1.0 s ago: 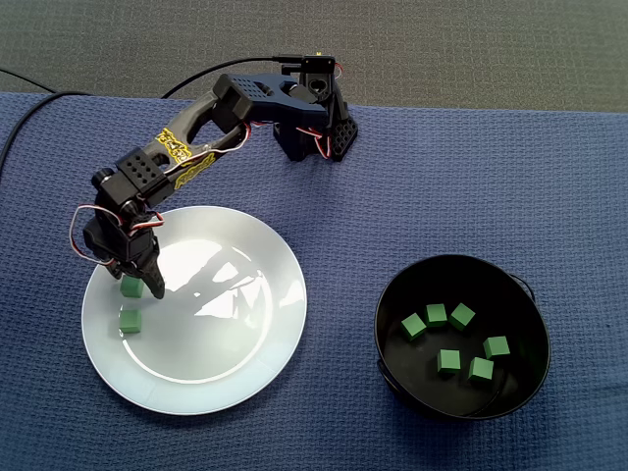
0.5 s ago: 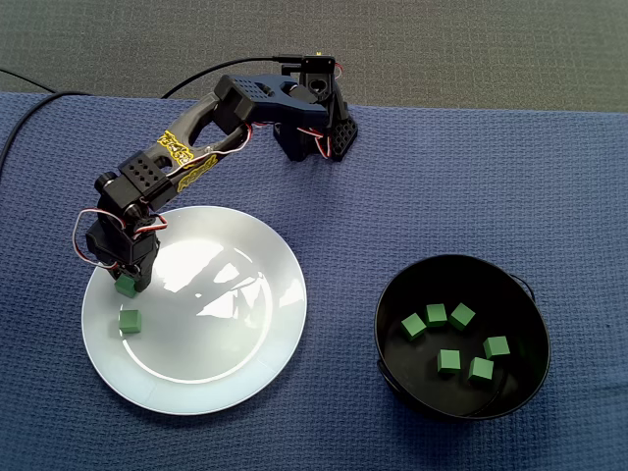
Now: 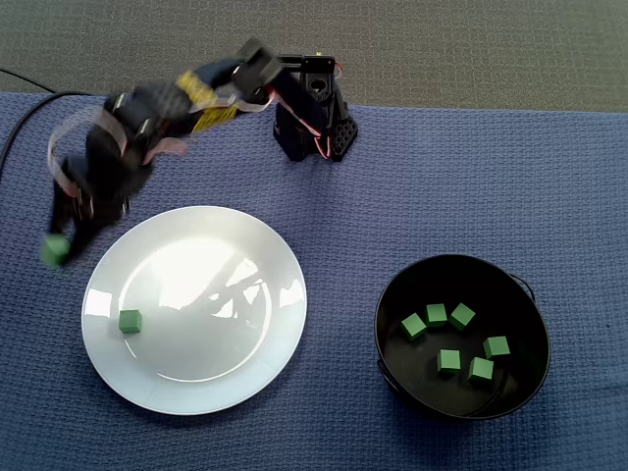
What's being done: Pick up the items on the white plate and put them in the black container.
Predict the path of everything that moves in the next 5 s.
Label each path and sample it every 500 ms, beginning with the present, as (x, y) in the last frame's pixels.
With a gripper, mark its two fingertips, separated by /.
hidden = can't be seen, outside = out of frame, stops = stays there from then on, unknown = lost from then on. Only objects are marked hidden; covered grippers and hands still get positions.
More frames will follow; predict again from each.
green cube: (55, 250) (320, 157) (443, 306) (426, 339) stops
green cube: (129, 321) (129, 321) (129, 321) (129, 321) (129, 321) (129, 321) (129, 321) (129, 321) (131, 321) (131, 311) (135, 279)
green cube: (448, 361) (448, 361) (448, 361) (460, 370) stops
gripper: (49, 248)/(51, 251) (310, 174)/(314, 173) (436, 307)/(439, 308) (414, 297)/(457, 314) (170, 222)/(174, 236) (153, 274)/(131, 311) (165, 297)/(149, 334) (139, 300)/(129, 333) (131, 300)/(124, 328) (131, 299)/(130, 304) (127, 281)/(126, 284)

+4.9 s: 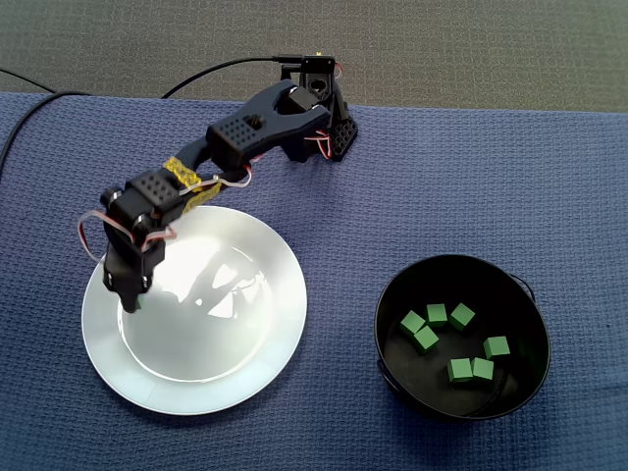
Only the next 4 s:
green cube: (132, 301) (150, 191) (447, 177) (439, 297) (453, 347) (456, 353) stops
gripper: (136, 291)/(135, 294) (145, 196)/(145, 197) (429, 190)/(434, 188) (430, 307)/(434, 307) (433, 319)/(455, 315) (364, 220)/(371, 219) (311, 212)/(311, 212) (306, 203)/(306, 203) (306, 203)/(308, 203)

